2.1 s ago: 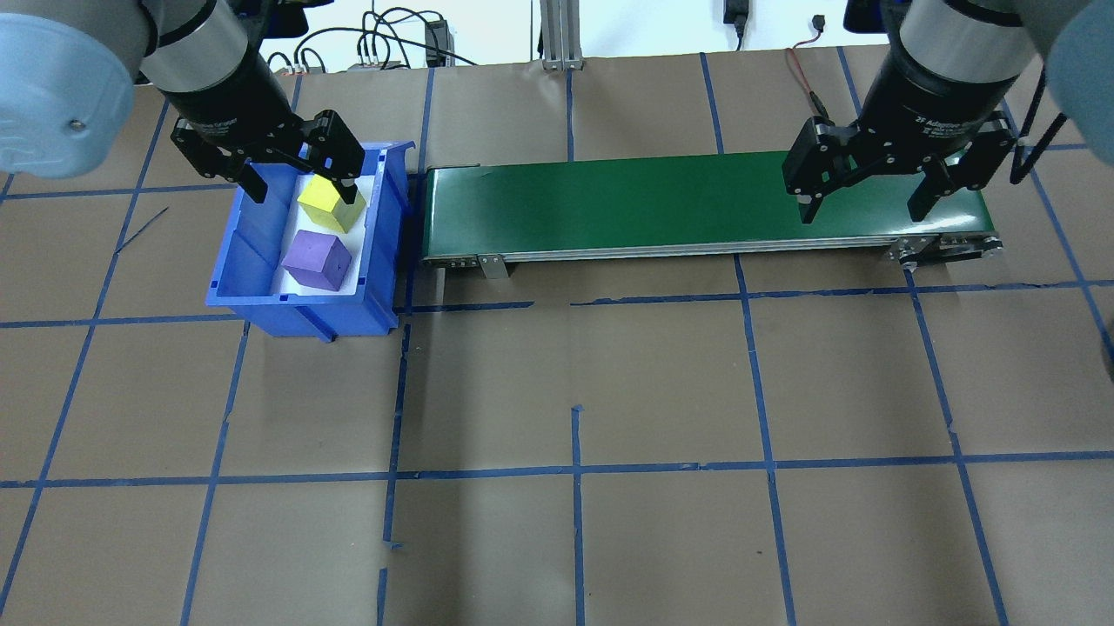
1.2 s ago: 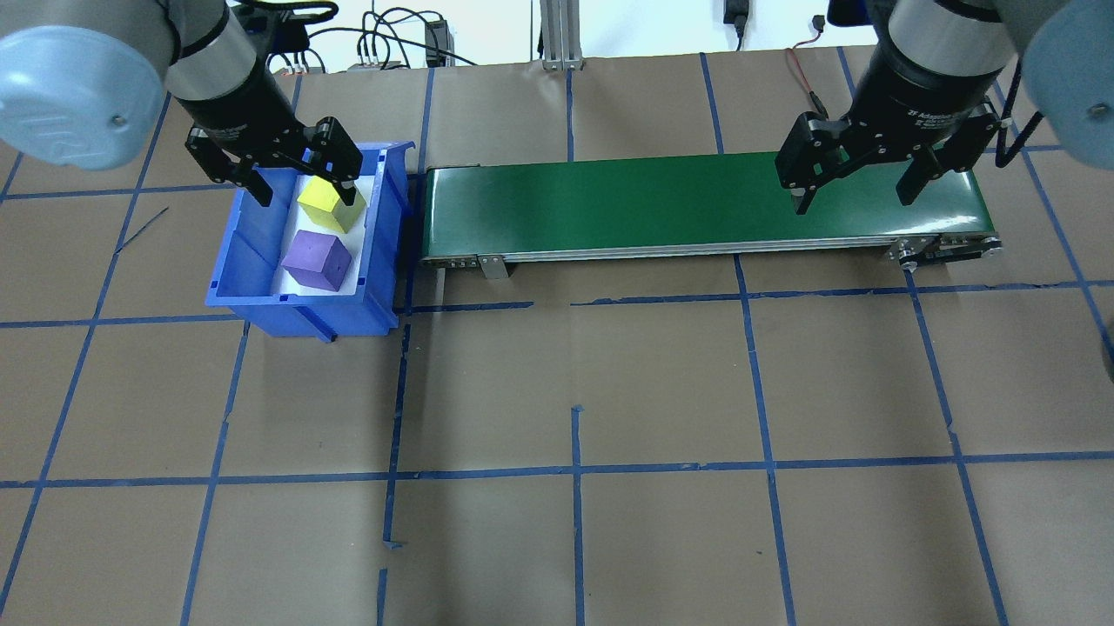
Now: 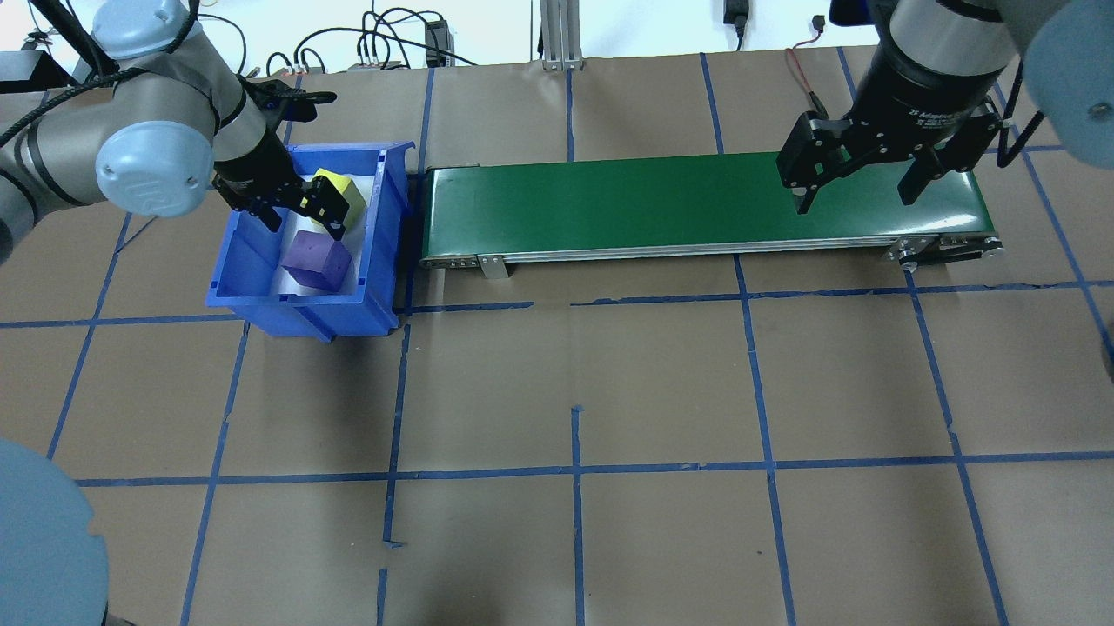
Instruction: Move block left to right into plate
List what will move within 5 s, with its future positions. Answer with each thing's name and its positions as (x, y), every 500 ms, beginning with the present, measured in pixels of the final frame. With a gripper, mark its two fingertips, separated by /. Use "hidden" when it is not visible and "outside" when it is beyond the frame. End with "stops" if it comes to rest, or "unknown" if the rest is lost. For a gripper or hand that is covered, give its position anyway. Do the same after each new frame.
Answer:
purple block: (317, 261) (317, 261) (320, 265) (315, 261) (321, 265) (322, 266) (319, 258) (293, 203) (353, 156) (440, 173) (477, 183)
robot's left gripper: (278, 226)/(338, 235) (291, 241)/(348, 250) (301, 258)/(352, 267) (292, 243)/(348, 253) (289, 238)/(346, 248) (302, 253)/(347, 261) (325, 269)/(337, 271) (289, 201)/(304, 204) (353, 147)/(370, 148) (446, 175)/(468, 174) (440, 177)/(500, 174)

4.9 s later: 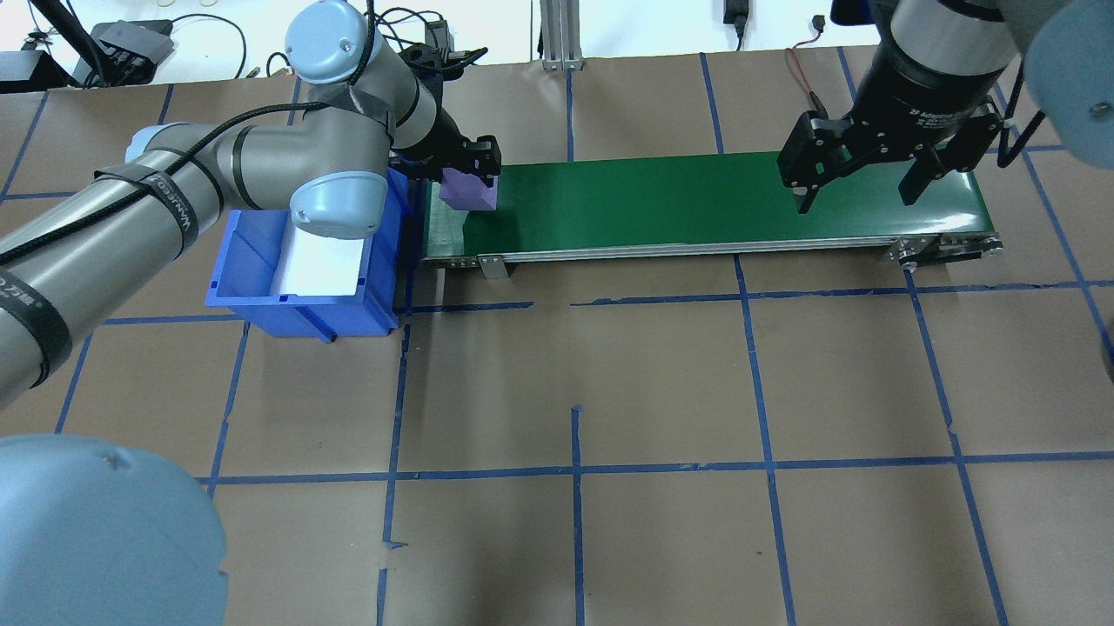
purple block: (468, 183) (498, 183) (520, 183) (542, 181) (567, 181) (590, 179) (614, 179) (637, 178) (661, 176) (684, 176) (708, 174)
yellow block: hidden (332, 200) (332, 200) (332, 200) (332, 201) (331, 203) (328, 186) (368, 130) (442, 163) (481, 187) (502, 188)
robot's left gripper: (441, 181)/(501, 178) (416, 153)/(479, 151) (297, 149)/(363, 140) (283, 173)/(343, 170) (299, 187)/(355, 189) (324, 200)/(352, 201) (326, 191)/(342, 192) (345, 115)/(365, 116) (454, 168)/(475, 167) (445, 180)/(505, 177) (401, 140)/(471, 138)
robot's right gripper: (801, 206)/(900, 198) (801, 206)/(900, 198) (802, 205)/(901, 197) (834, 176)/(934, 174) (914, 141)/(999, 153) (926, 129)/(990, 144) (924, 125)/(983, 138) (914, 120)/(970, 133) (906, 123)/(959, 134) (902, 129)/(955, 141) (901, 132)/(953, 144)

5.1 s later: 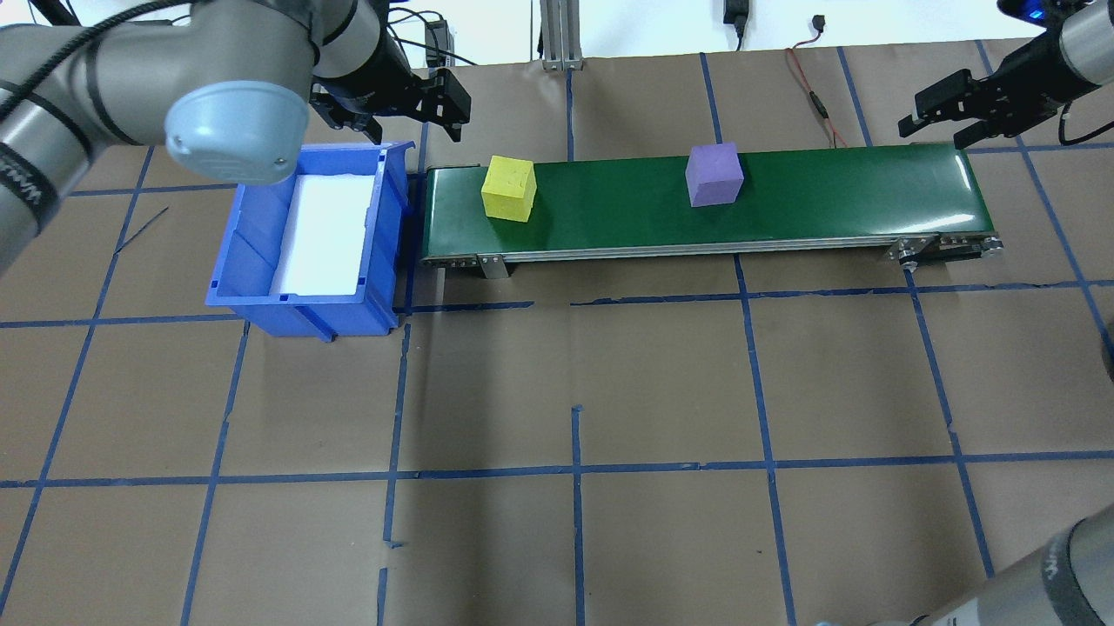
purple block: (714, 174) (737, 174) (760, 172) (784, 172) (808, 170) (832, 170) (855, 169) (884, 169) (941, 169) (1011, 169) hidden
yellow block: (508, 188) (532, 188) (555, 186) (577, 186) (603, 184) (626, 183) (650, 182) (673, 180) (697, 179) (721, 179) (745, 177)
robot's left gripper: (383, 139)/(457, 137) (306, 187)/(393, 185) (277, 202)/(365, 198) (269, 204)/(357, 199) stops
robot's right gripper: (900, 132)/(953, 144) (900, 133)/(952, 146) (897, 133)/(948, 145) (886, 129)/(934, 142) (856, 134)/(905, 144) (842, 144)/(894, 149) (839, 158)/(891, 162) (851, 177)/(868, 177) (915, 182)/(932, 179) (1078, 202)/(1099, 200) outside

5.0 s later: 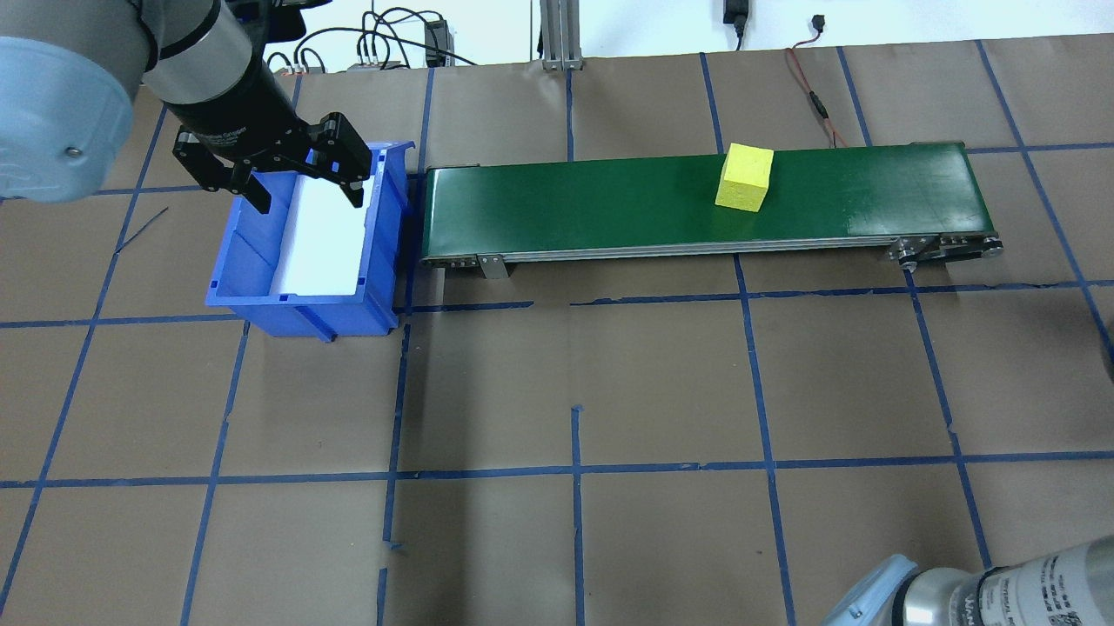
yellow block: (745, 177) (770, 176) (793, 175) (817, 173) (841, 172) (865, 172) (888, 169) (959, 184) (1059, 209) hidden hidden
robot's right gripper: outside outside outside (1012, 201)/(1071, 204) (910, 138)/(967, 157) (877, 122)/(931, 146) (863, 132)/(913, 157) (895, 172)/(910, 177) (1029, 209)/(1046, 210) outside outside

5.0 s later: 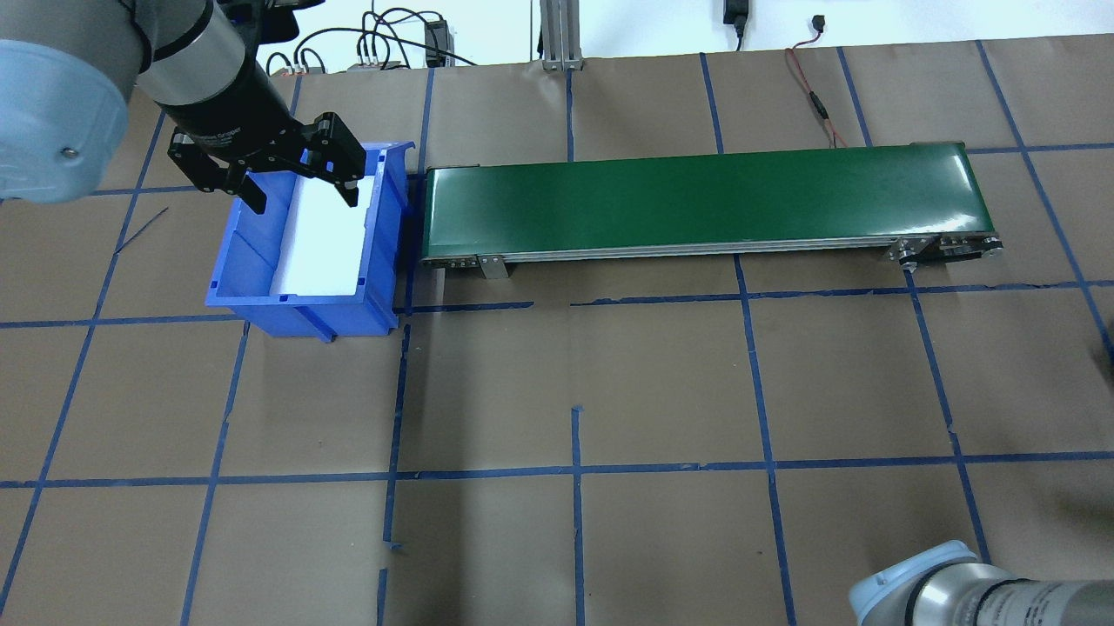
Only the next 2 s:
robot's right gripper: outside outside outside outside (1022, 204)/outside

